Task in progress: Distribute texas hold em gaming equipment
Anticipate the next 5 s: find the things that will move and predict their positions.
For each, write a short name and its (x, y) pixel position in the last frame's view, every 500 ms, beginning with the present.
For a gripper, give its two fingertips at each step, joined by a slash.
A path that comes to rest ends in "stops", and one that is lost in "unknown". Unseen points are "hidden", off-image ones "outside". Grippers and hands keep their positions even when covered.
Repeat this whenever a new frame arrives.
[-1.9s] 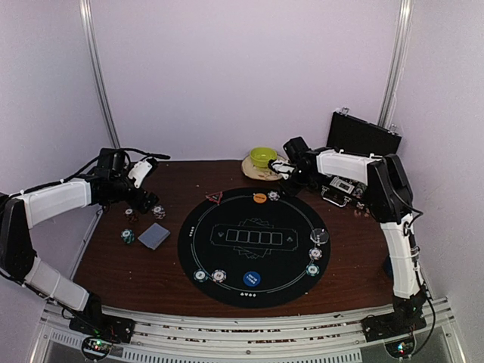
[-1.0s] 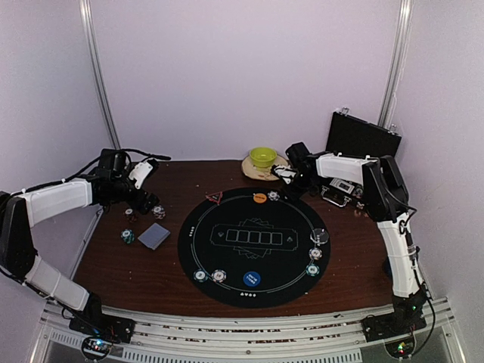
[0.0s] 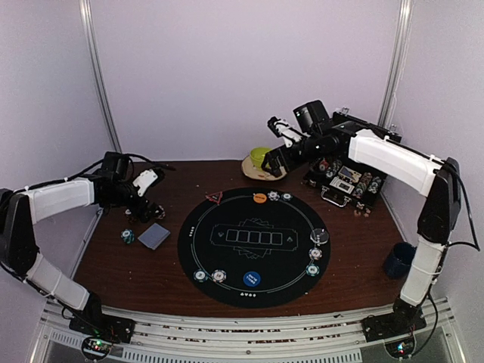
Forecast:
red and black poker chips: (129, 213) (129, 213) (129, 213) hidden hidden hidden hidden (129, 213) (129, 210) (129, 205) (137, 204)
left gripper: (147, 221)/(160, 210) (149, 231)/(161, 221) (149, 232)/(162, 224) (139, 226)/(150, 218) (132, 224)/(142, 216) (129, 220)/(138, 211) (129, 219)/(137, 212) (129, 219)/(135, 212) (128, 216)/(135, 210) (127, 210)/(135, 205) (135, 209)/(142, 203)
right gripper: (264, 166)/(275, 177) (247, 188)/(260, 199) (233, 198)/(247, 210) (252, 199)/(266, 211) (260, 200)/(274, 213) (260, 200)/(274, 214) (260, 200)/(274, 215) (260, 200)/(274, 214) (260, 200)/(274, 214) (261, 200)/(275, 215) (265, 199)/(280, 214)

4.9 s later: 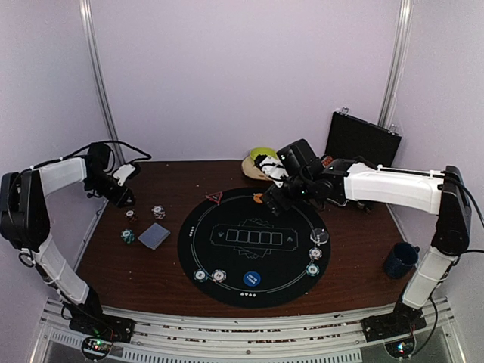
red and black poker chips: (129, 200) (190, 225) (211, 273) (213, 289) stops
left gripper: (127, 206)/(135, 200) (185, 232)/(192, 223) (207, 280)/(213, 270) (208, 295)/(215, 285) (209, 295)/(215, 284) (206, 292)/(213, 280) (171, 259)/(179, 248) (132, 224)/(140, 214) (129, 219)/(136, 211) stops
right gripper: (262, 200)/(276, 216) (290, 188)/(303, 203) (297, 188)/(310, 202) (297, 188)/(312, 203) (297, 188)/(312, 203) (297, 188)/(312, 203) (294, 191)/(308, 206) (290, 195)/(304, 209) (286, 197)/(300, 211) stops

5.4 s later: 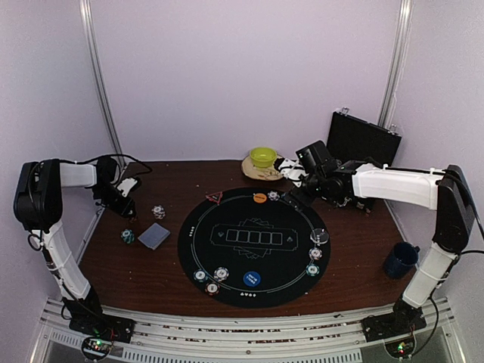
red and black poker chips: (131, 216) (129, 212) (157, 211) (238, 217) hidden hidden (300, 257) stops
left gripper: (129, 219)/(135, 213) (126, 216)/(133, 210) (155, 217)/(162, 211) (236, 223)/(241, 215) (290, 249)/(294, 241) (295, 256)/(298, 247) (299, 261)/(302, 253) (300, 263)/(303, 255) (300, 264)/(303, 254) (300, 265)/(303, 253) (299, 264)/(304, 250)
right gripper: (282, 197)/(296, 212) (282, 197)/(296, 212) (293, 193)/(308, 208) (325, 176)/(338, 190) (331, 173)/(344, 187) stops

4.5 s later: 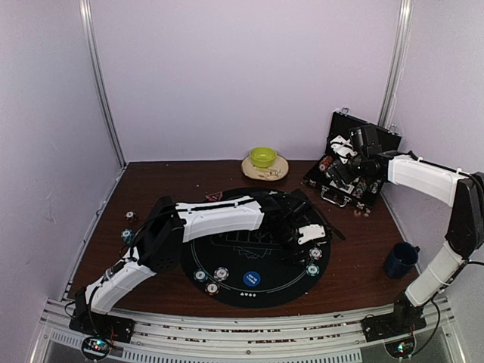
left gripper: (299, 265)/(303, 253) (299, 264)/(304, 250) (228, 203)/(240, 192) (184, 206)/(195, 196) (143, 214)/(152, 205) (127, 219)/(135, 210) (129, 219)/(137, 211) (130, 219)/(137, 213) (129, 219)/(136, 213) (129, 219)/(135, 214) (132, 212)/(139, 207)
right gripper: (328, 172)/(342, 187) (328, 172)/(342, 187) (324, 176)/(338, 190) (318, 179)/(332, 193) (313, 182)/(326, 196) (310, 183)/(324, 197) stops

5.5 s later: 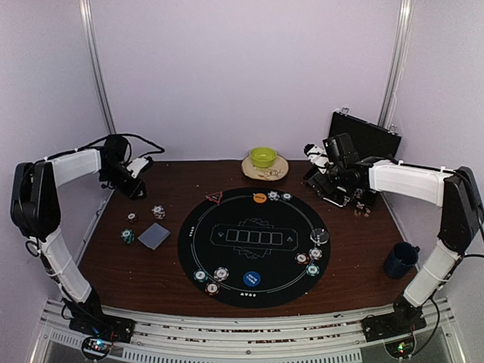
red and black poker chips: (141, 195) (211, 179) (224, 181) (261, 199) (279, 205) (280, 205) (281, 206) (281, 206) hidden (281, 206) (281, 206)
red and black poker chip: (141, 197) (196, 200) (197, 201) (197, 201) hidden hidden hidden hidden hidden hidden (197, 201)
left gripper: (138, 199)/(146, 194) (208, 184)/(217, 179) (222, 187)/(230, 181) (259, 205)/(267, 199) (276, 210)/(284, 205) (277, 210)/(286, 205) (277, 213)/(287, 207) (275, 216)/(288, 209) (276, 218)/(290, 209) (281, 212)/(296, 203) (259, 196)/(274, 187)
right gripper: (308, 182)/(321, 197) (317, 180)/(330, 194) (315, 180)/(329, 194) (318, 179)/(332, 193) (323, 177)/(336, 191) stops

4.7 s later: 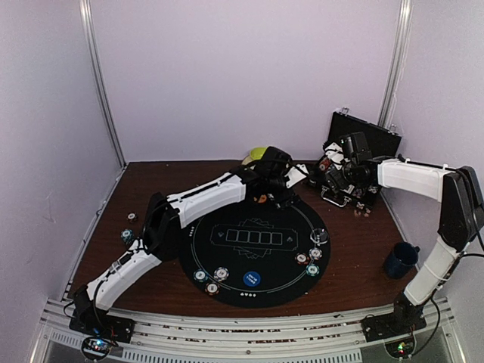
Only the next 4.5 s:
red and black poker chip: hidden (197, 201) (197, 201) (197, 201) (198, 201) (198, 200) (196, 200) (193, 200) (215, 198) (257, 194)
left gripper: (283, 208)/(299, 199) (233, 194)/(247, 186) (187, 197)/(200, 190) (191, 205)/(202, 198) (193, 204)/(203, 198) (195, 204)/(204, 198) (193, 204)/(202, 199) (191, 204)/(199, 199) (213, 202)/(220, 197) (254, 198)/(262, 193)

